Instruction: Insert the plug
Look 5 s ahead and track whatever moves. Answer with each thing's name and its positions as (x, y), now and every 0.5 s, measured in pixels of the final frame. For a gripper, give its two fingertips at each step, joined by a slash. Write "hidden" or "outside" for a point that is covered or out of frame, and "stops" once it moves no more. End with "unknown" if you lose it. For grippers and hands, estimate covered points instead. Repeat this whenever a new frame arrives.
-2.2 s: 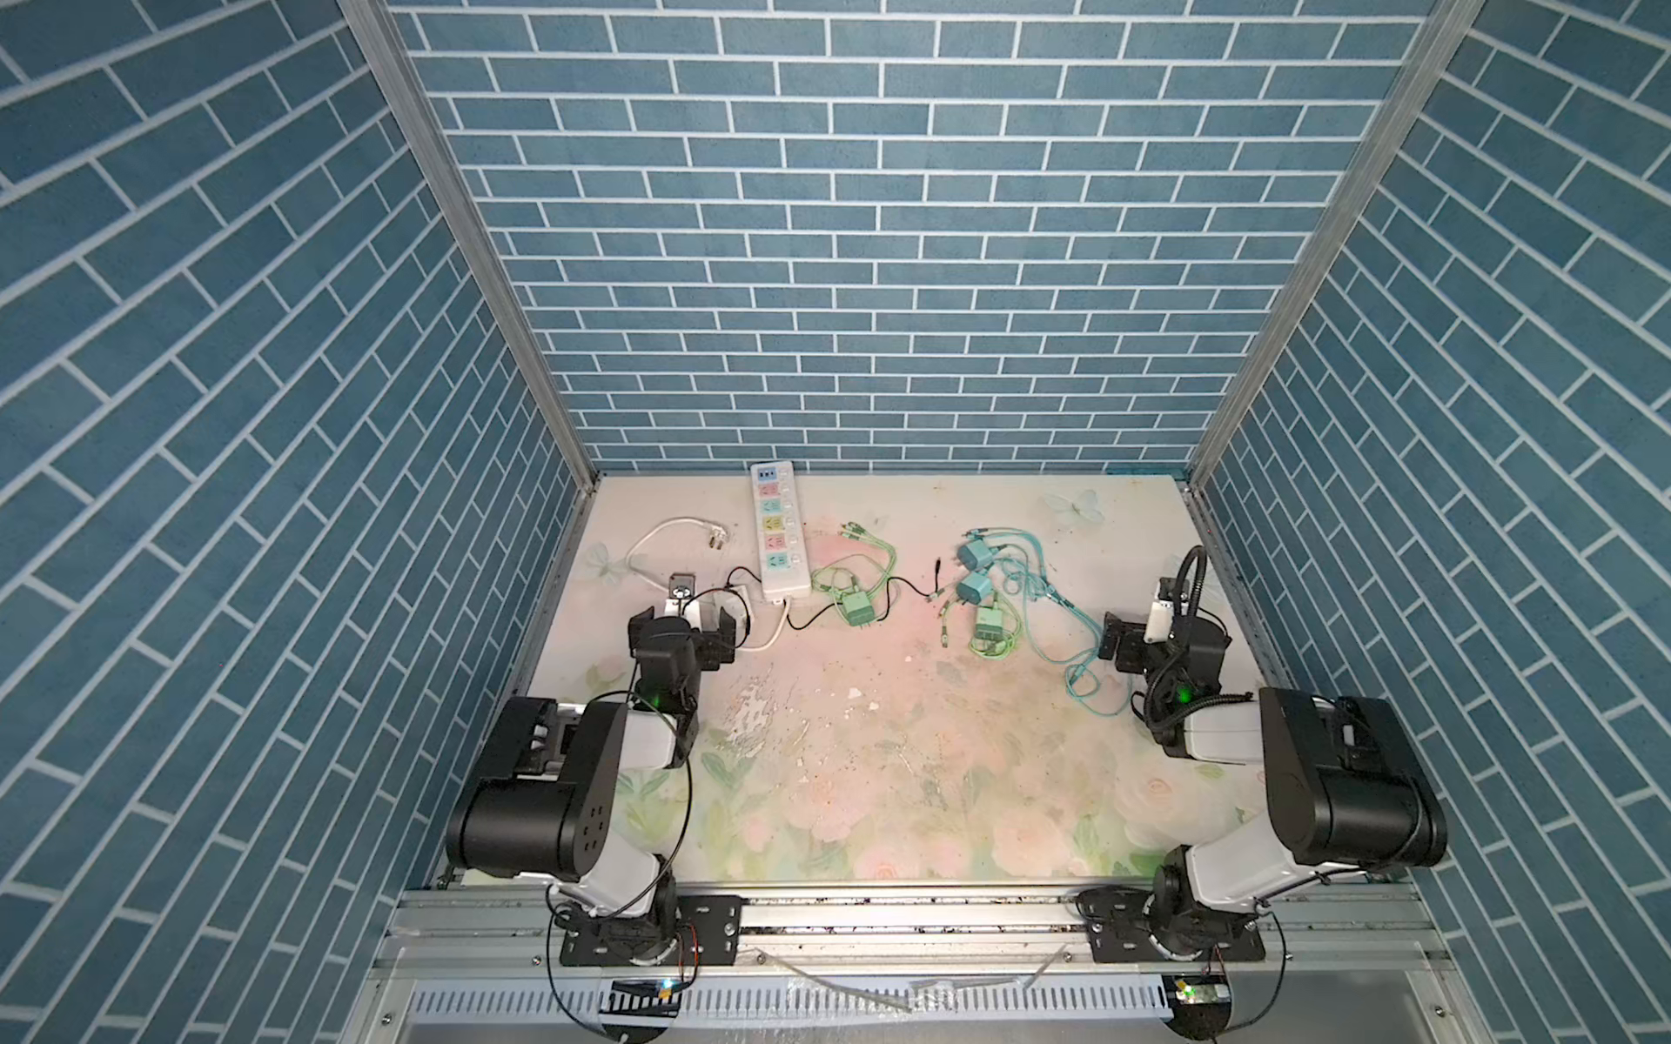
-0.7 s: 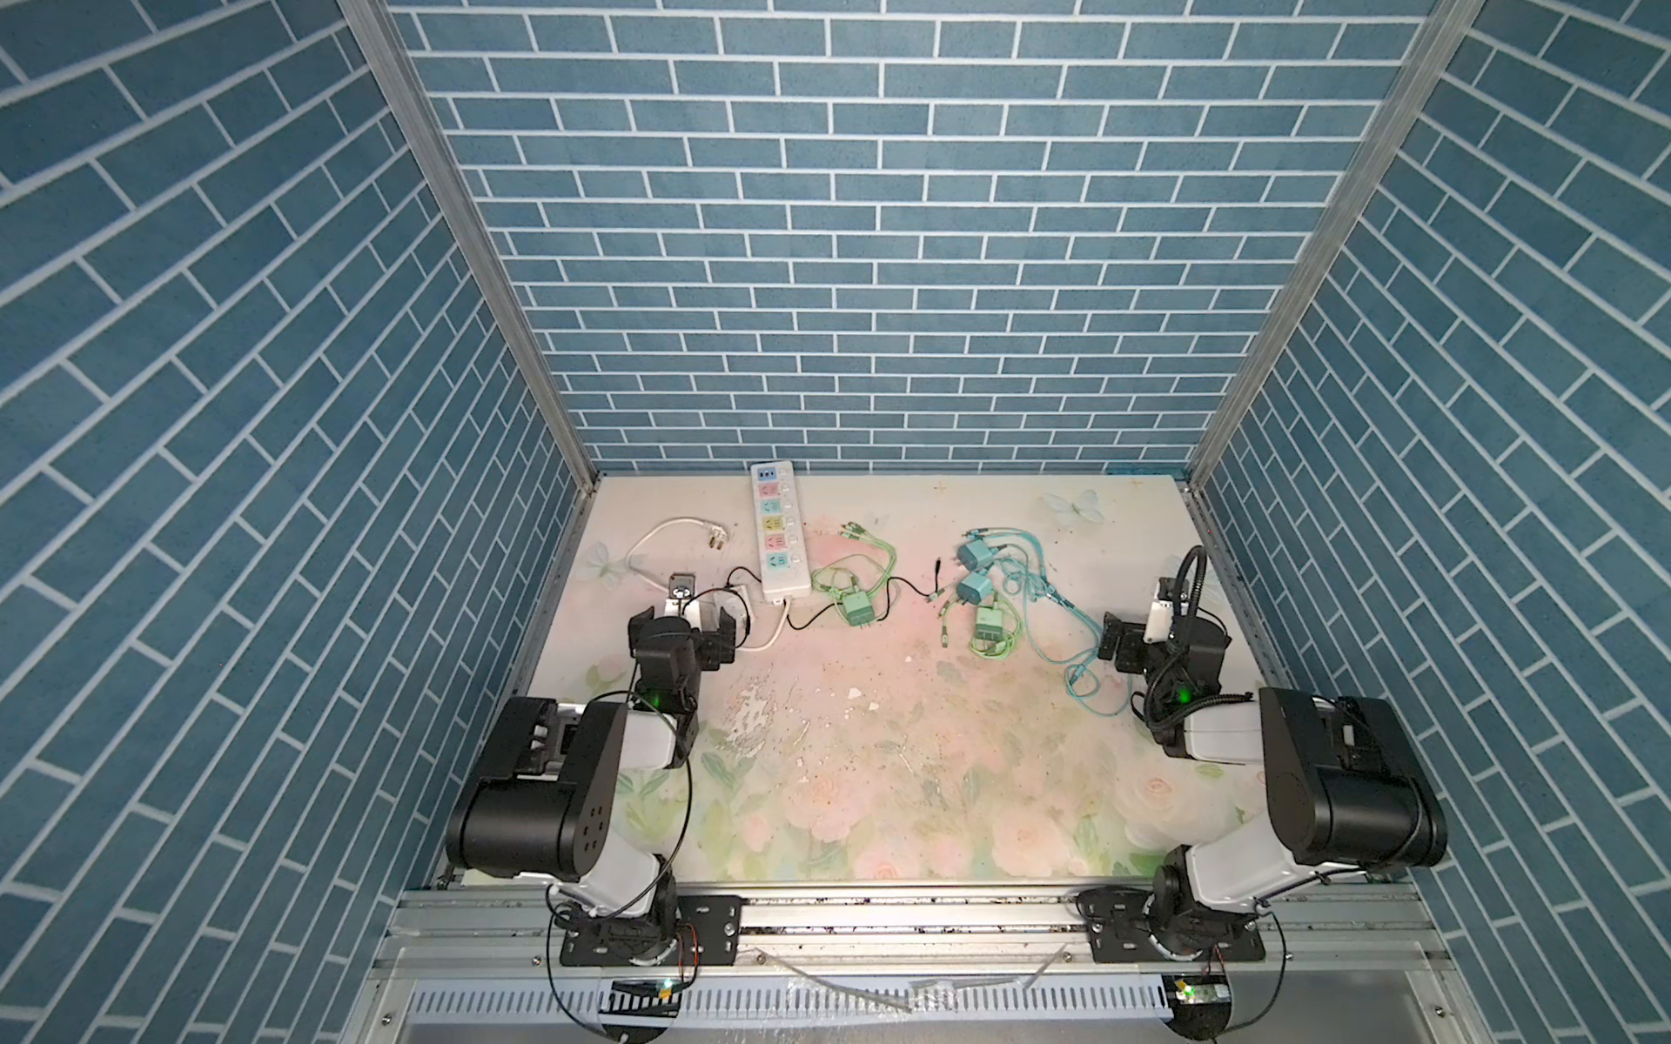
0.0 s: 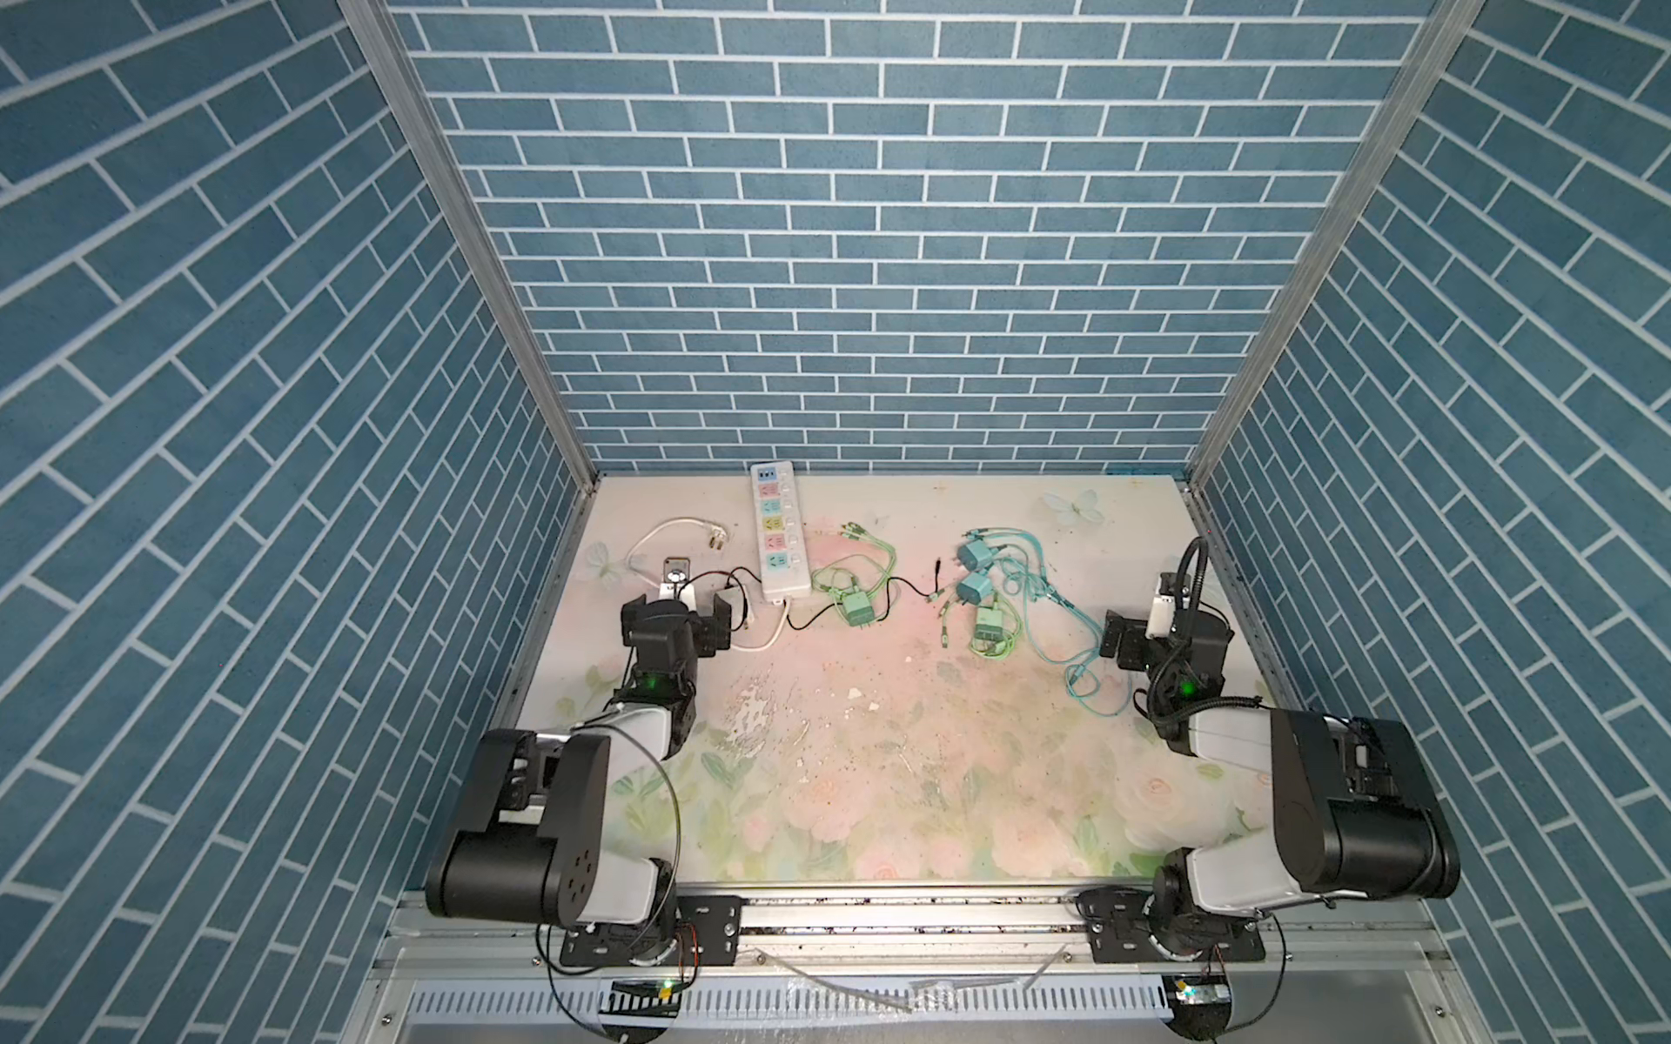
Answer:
white power strip: (778, 530) (778, 530) (778, 530) (778, 530) (778, 530) (778, 530) (780, 524) (801, 519) (843, 566) (876, 648) (916, 715)
robot's left gripper: (649, 600)/(715, 601) (645, 556)/(715, 548) (720, 537)/(782, 532) (756, 549)/(812, 541) (749, 547)/(803, 536) (755, 551)/(805, 543) (763, 549)/(807, 545) (761, 496)/(811, 506) (788, 587)/(835, 618) (829, 632)/(864, 679) (884, 691)/(903, 747)
robot's right gripper: (1109, 615)/(1172, 621) (1093, 580)/(1156, 587) (1069, 581)/(1132, 597) (1062, 594)/(1127, 606) (1062, 604)/(1127, 615) (1062, 607)/(1127, 618) (1058, 616)/(1123, 625) (1056, 622)/(1122, 629) (1081, 622)/(1152, 627) (1094, 658)/(1166, 668) (1095, 660)/(1167, 672)

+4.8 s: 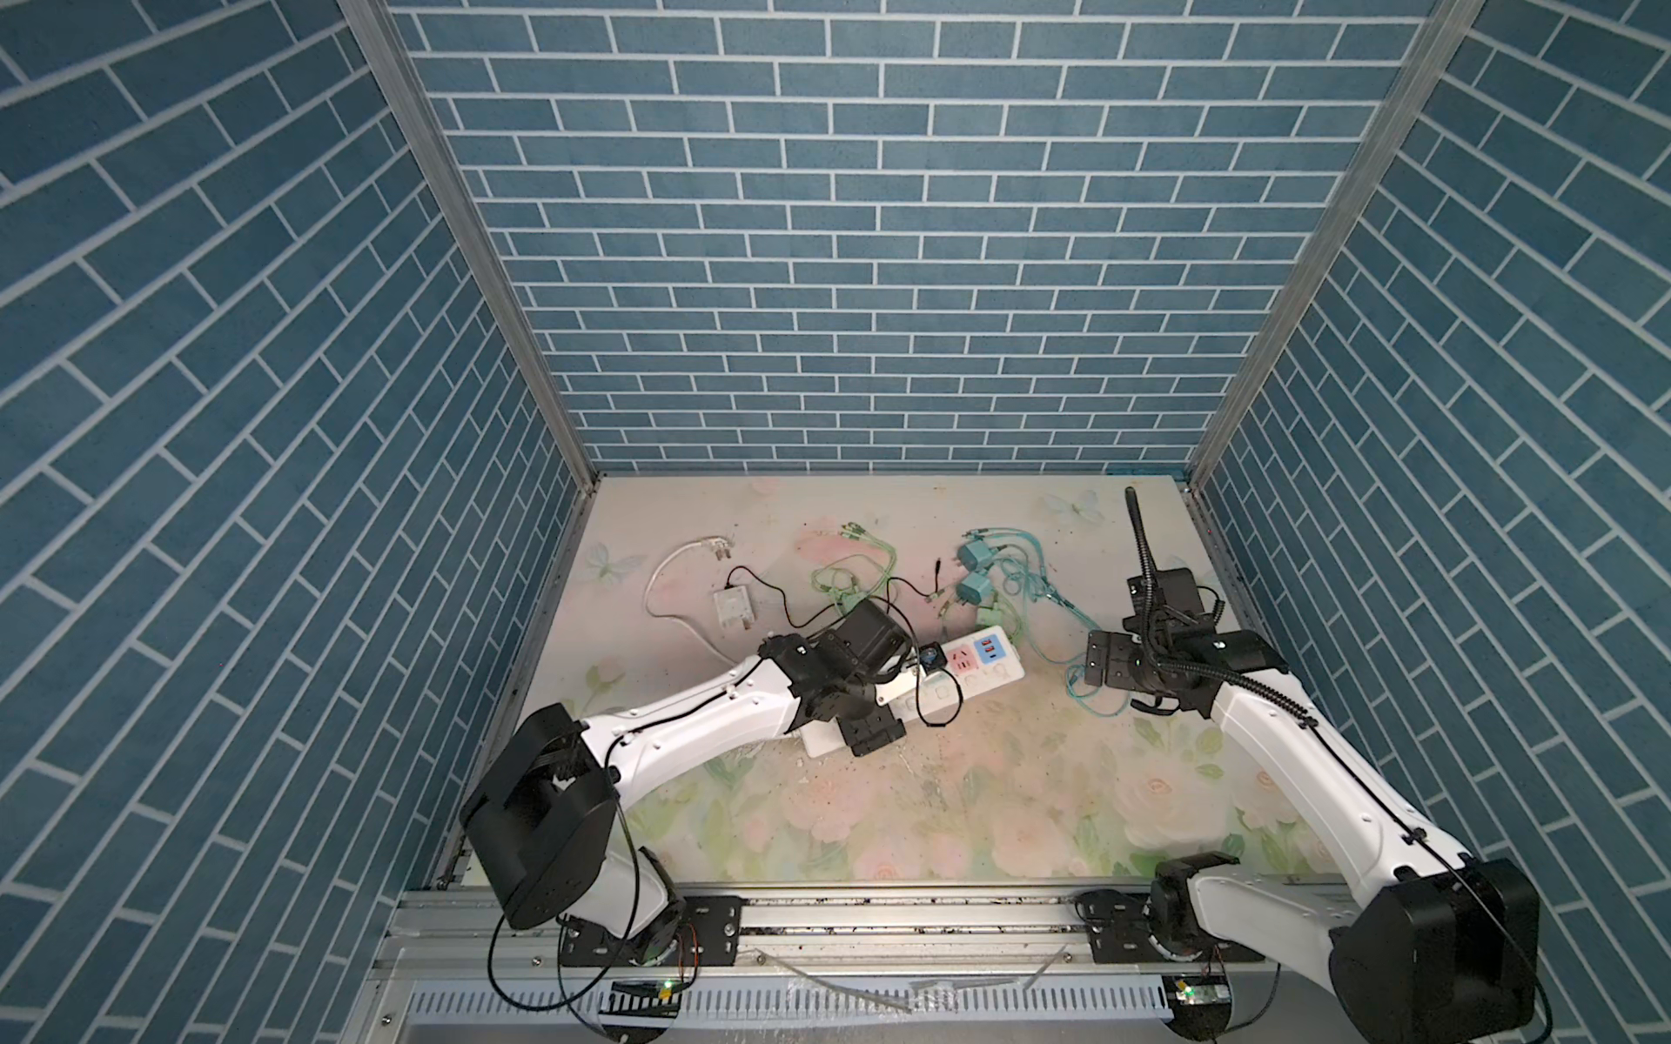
white power strip: (911, 692) (924, 762) (944, 766) stops
robot's left gripper: (869, 676)/(892, 730) (888, 739)/(898, 799) (909, 747)/(914, 808) (920, 739)/(927, 799) (924, 730)/(933, 802) (910, 722)/(920, 795) (831, 631)/(877, 684) (738, 600)/(801, 618) (692, 611)/(756, 604) (704, 622)/(760, 613) (707, 610)/(761, 600)
robot's right gripper: (1096, 659)/(1168, 671) (1088, 659)/(1158, 671) (1077, 661)/(1144, 676) (1076, 663)/(1143, 680) (1072, 664)/(1138, 681) (1069, 664)/(1135, 681) (1055, 623)/(1120, 637) (1036, 614)/(1100, 623) stops

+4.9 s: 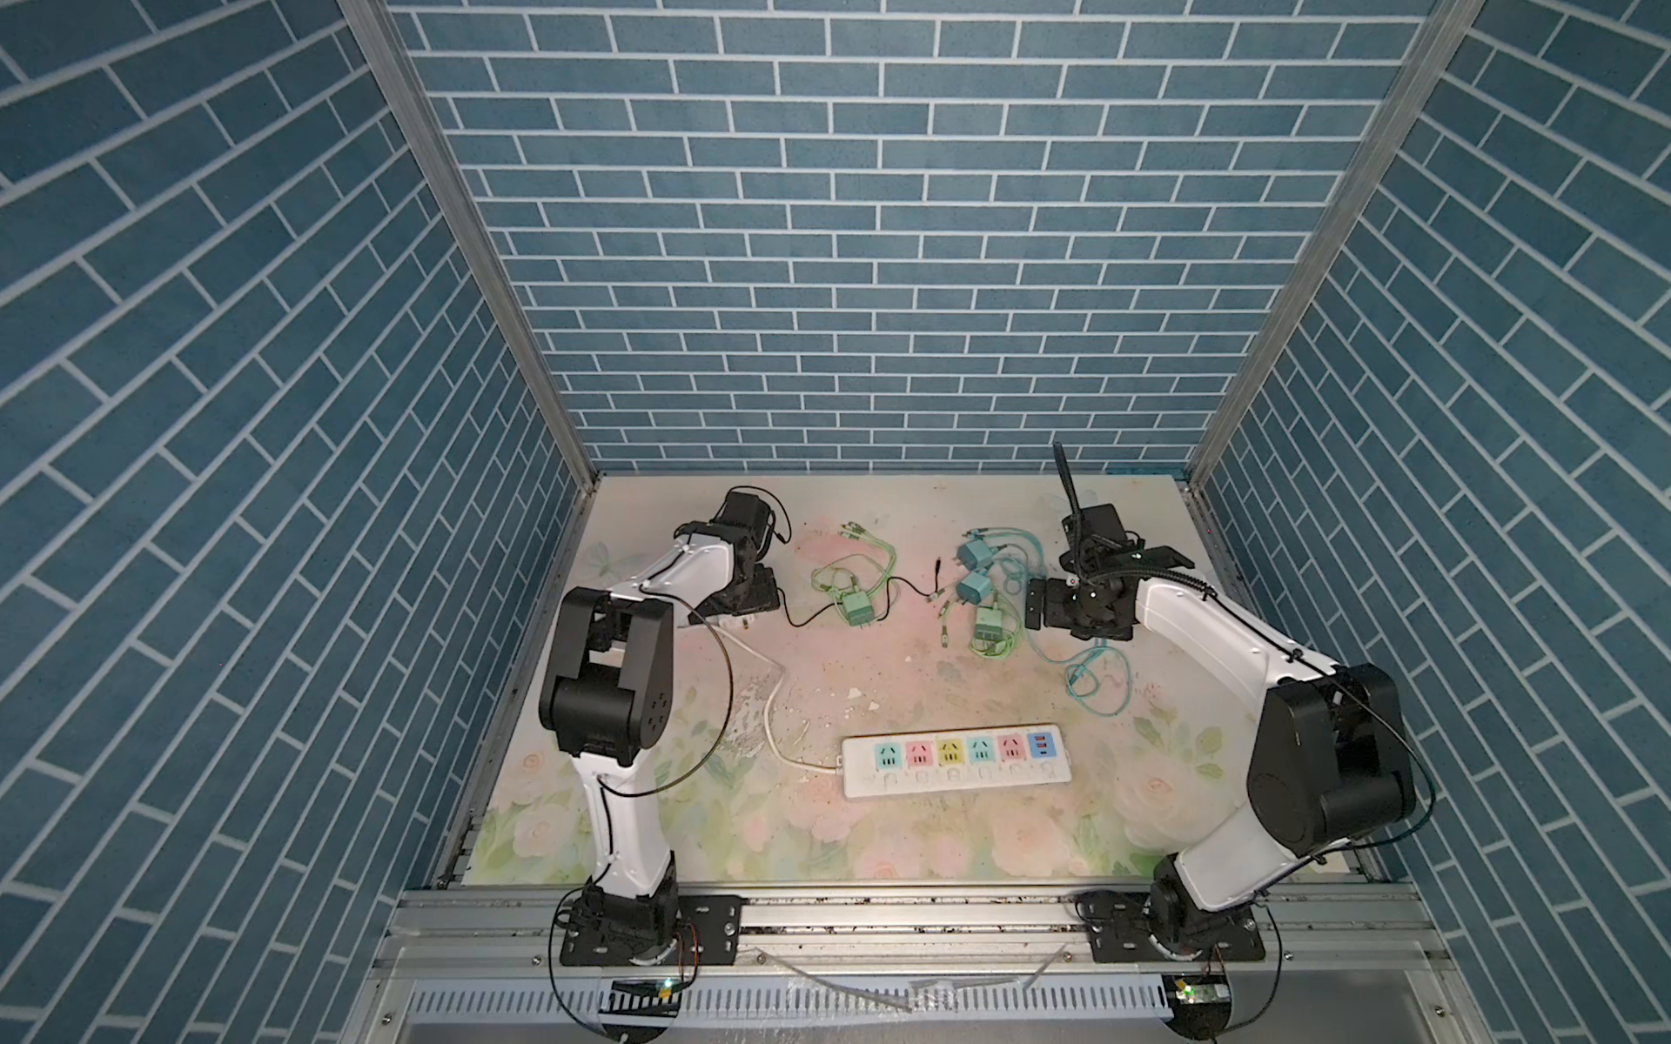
white plug adapter with black cable: (734, 608) hidden hidden hidden hidden hidden (885, 595) (891, 610) stops
robot's left gripper: (705, 614)/(759, 604) (712, 614)/(760, 604) (714, 624)/(754, 614) (717, 624)/(754, 614) (723, 619)/(756, 611) (774, 560)/(810, 561) (860, 588)/(894, 602) (875, 611)/(906, 631) stops
robot's right gripper: (1029, 615)/(1092, 624) (1030, 616)/(1092, 624) (1030, 616)/(1093, 624) (1031, 616)/(1094, 624) (1033, 615)/(1097, 623) (1031, 612)/(1095, 621) (1015, 593)/(1065, 606) (953, 619)/(995, 628) (910, 609)/(946, 614) (889, 606)/(917, 610) (881, 604)/(902, 607)

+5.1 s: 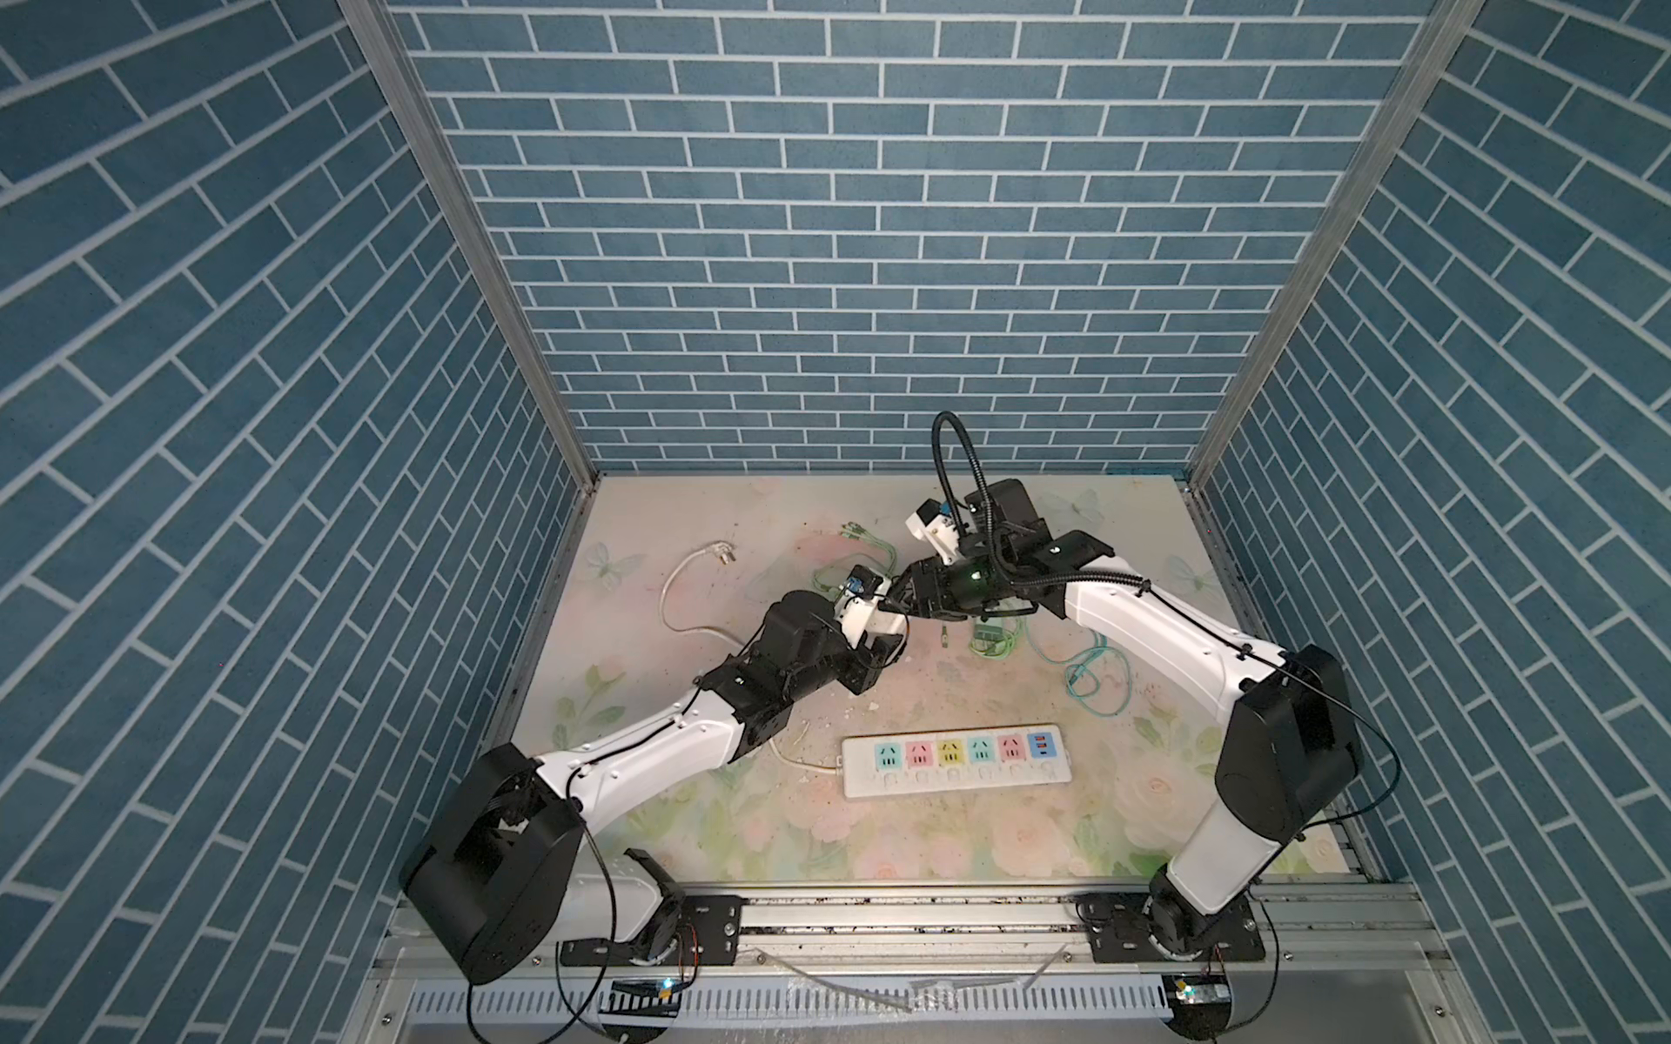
white plug adapter with black cable: (888, 619) (888, 619) (895, 595) (915, 518) (927, 493) (927, 594) (921, 562) (898, 532) (878, 603) (873, 591) (880, 586)
robot's left gripper: (871, 616)/(901, 638) (870, 616)/(901, 639) (858, 609)/(904, 642) (822, 597)/(882, 634) (778, 608)/(844, 636) (735, 616)/(809, 630) (716, 628)/(792, 635) (708, 637)/(784, 641) (709, 643)/(784, 647) (754, 677)/(819, 688) (829, 665)/(880, 680)
robot's right gripper: (879, 605)/(899, 607) (877, 612)/(891, 612) (882, 604)/(897, 603) (920, 492)/(935, 493) (930, 474)/(945, 471) (929, 611)/(943, 604) (919, 578)/(935, 569) (892, 526)/(911, 521) (869, 619)/(889, 614) (871, 567)/(892, 568) (881, 579)/(900, 583)

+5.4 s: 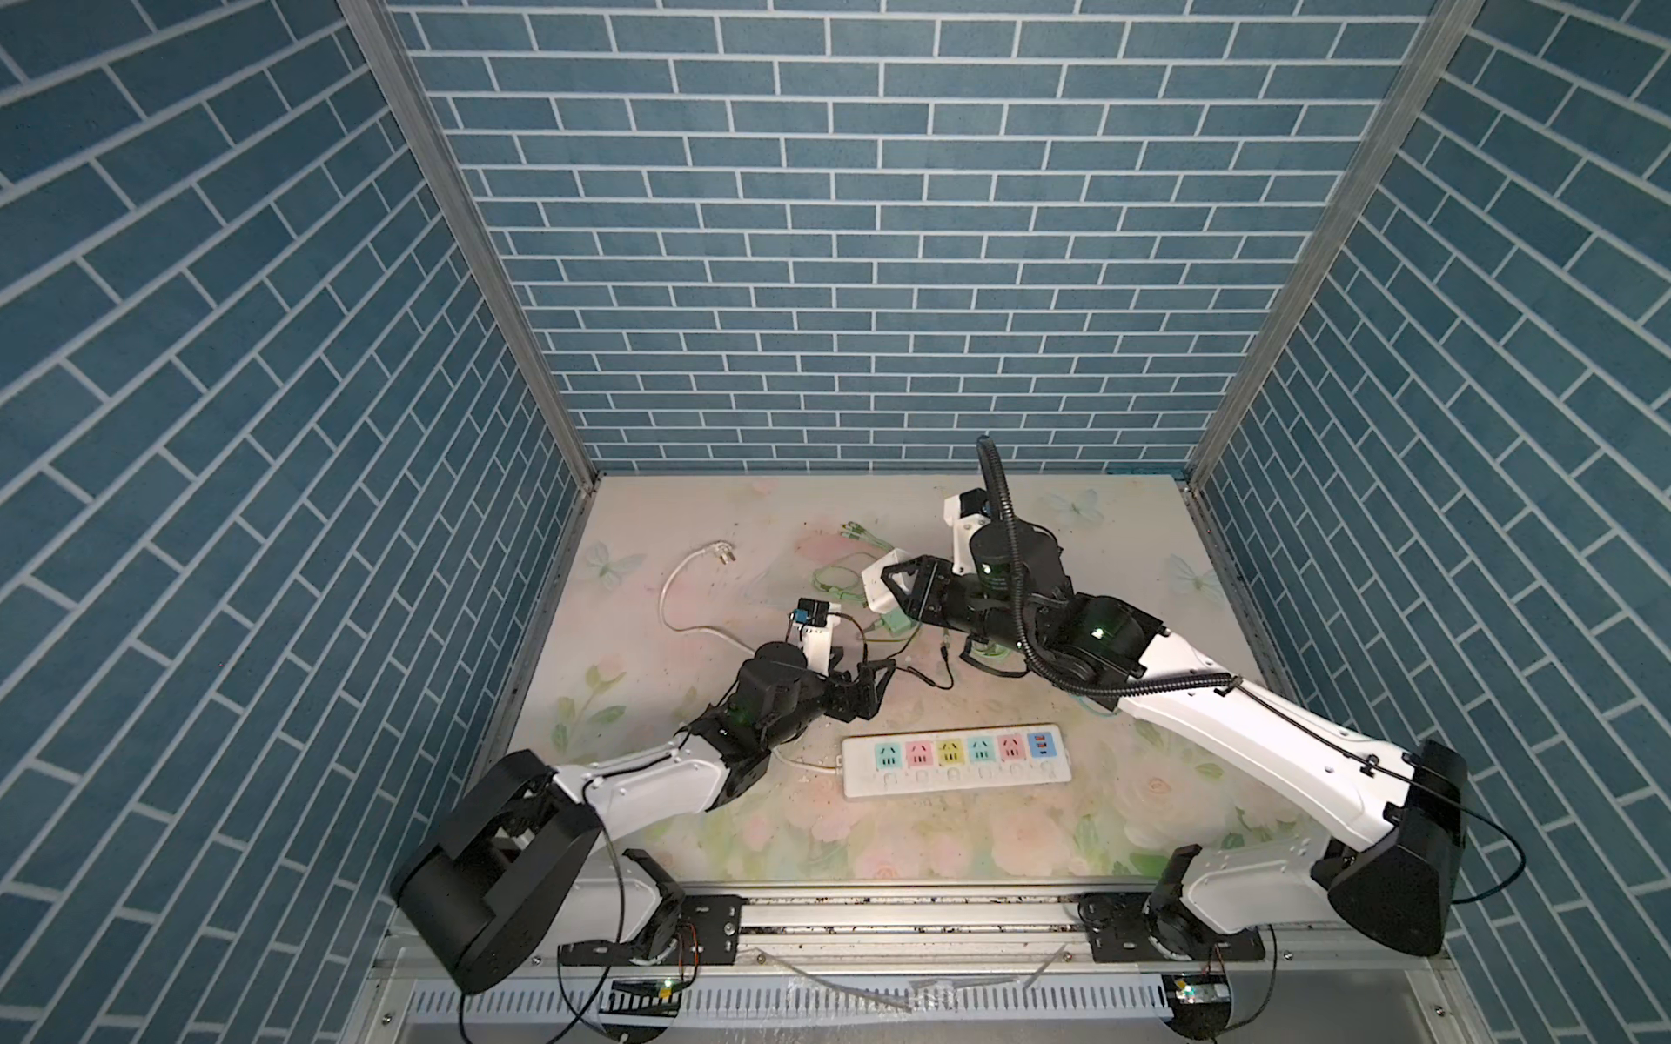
white plug adapter with black cable: (885, 582) (894, 587) (922, 605) (913, 657) hidden hidden (856, 733) hidden hidden hidden hidden
robot's left gripper: (845, 652)/(894, 666) (851, 630)/(899, 643) (843, 590)/(892, 600) (852, 575)/(901, 586) (835, 581)/(886, 589) (805, 615)/(858, 621) (770, 607)/(829, 609) (763, 609)/(822, 610) (758, 612)/(818, 613) (725, 618)/(787, 608) (703, 620)/(767, 605)
robot's right gripper: (887, 571)/(905, 576) (894, 573)/(911, 579) (929, 594)/(945, 601) (914, 642)/(933, 647) (897, 697)/(919, 696) (884, 711)/(906, 709) (873, 729)/(895, 727) (875, 729)/(897, 725) (879, 733)/(902, 730) (873, 743)/(896, 738) (865, 745)/(886, 737)

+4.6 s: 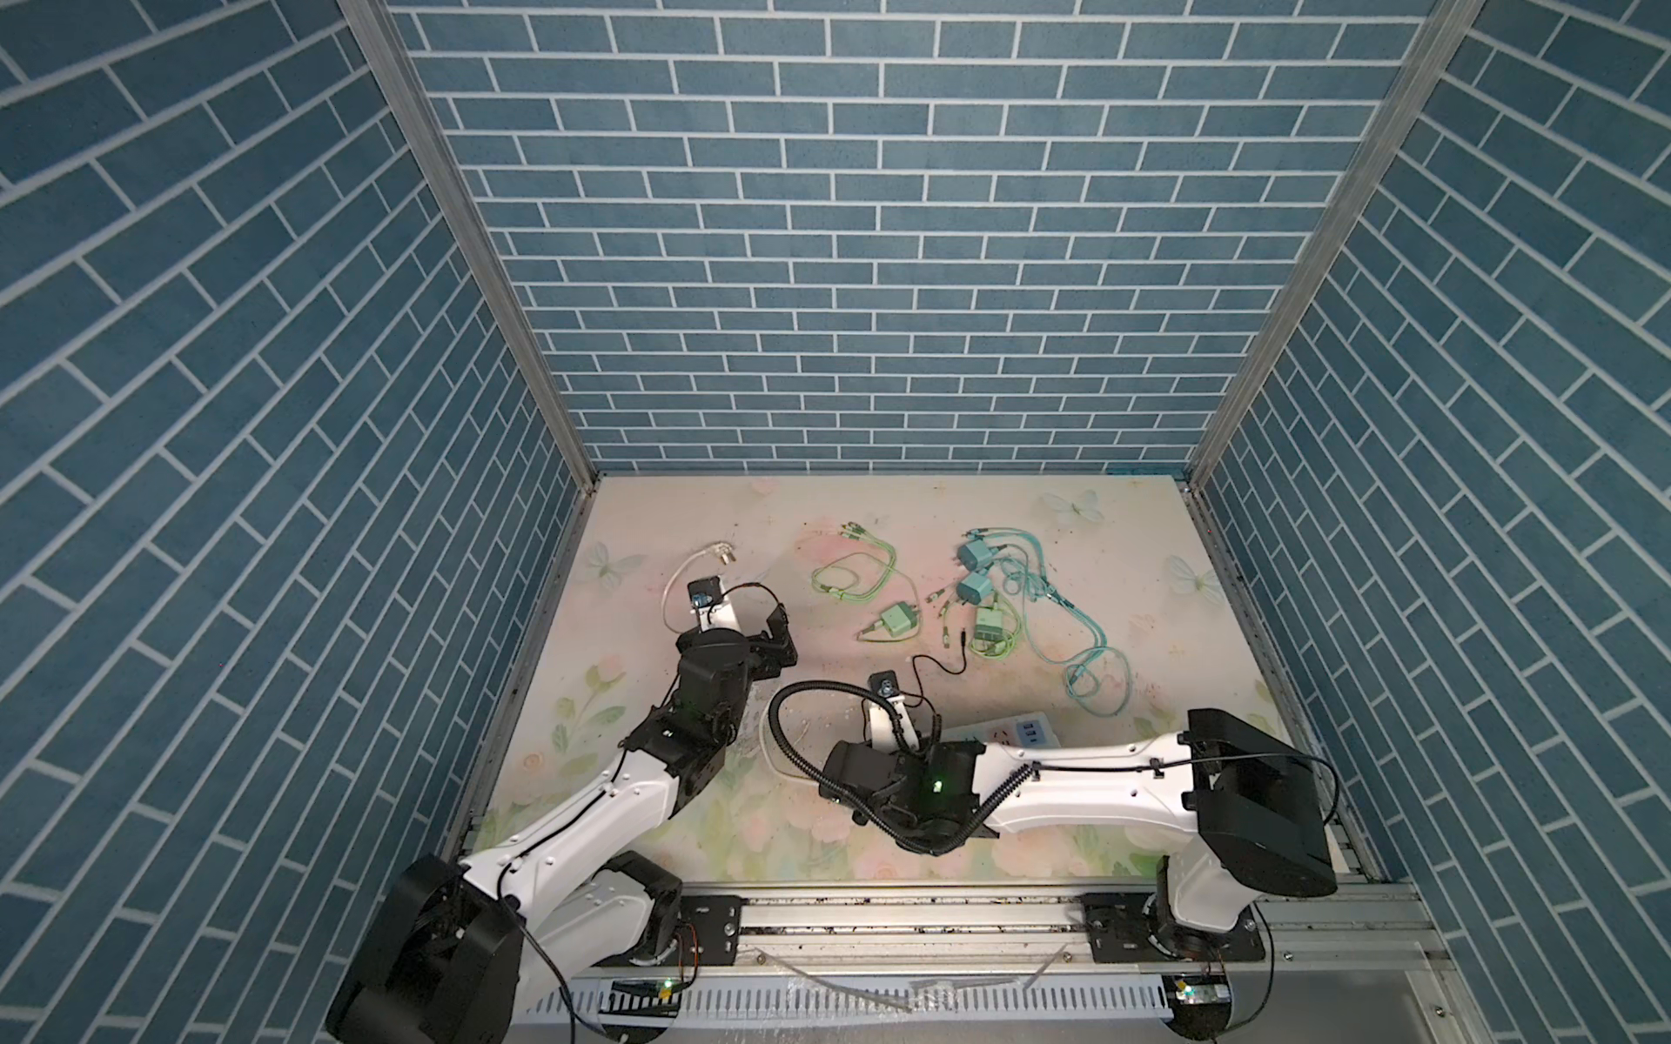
white power strip: (950, 760) (950, 757) (945, 760) (947, 766) (946, 761) (922, 730) (900, 702) (883, 678) stops
white plug adapter with black cable: hidden hidden hidden hidden hidden (854, 723) (839, 702) (827, 683) stops
green charger with pink cable: (898, 621) (898, 621) (898, 621) (898, 621) (898, 621) (898, 621) (892, 615) (879, 594) stops
green charger with green cable: (990, 626) (990, 626) (990, 626) (990, 626) (990, 626) (987, 624) (983, 613) (973, 597) stops
robot's left gripper: (720, 619)/(782, 608) (701, 621)/(765, 605) (701, 626)/(764, 609) (696, 623)/(759, 605) (691, 628)/(755, 609) (692, 623)/(757, 606) (695, 628)/(760, 611) (669, 647)/(738, 628) (673, 657)/(743, 640) (678, 643)/(749, 628) (758, 544)/(825, 545)
robot's right gripper: (870, 745)/(892, 740) (864, 745)/(885, 737) (865, 765)/(886, 755) (881, 782)/(901, 770) (881, 779)/(900, 767) (855, 735)/(873, 723) (834, 710)/(851, 698) (820, 691)/(835, 678) (818, 717)/(844, 692) (858, 739)/(887, 706) (942, 687)/(987, 665)

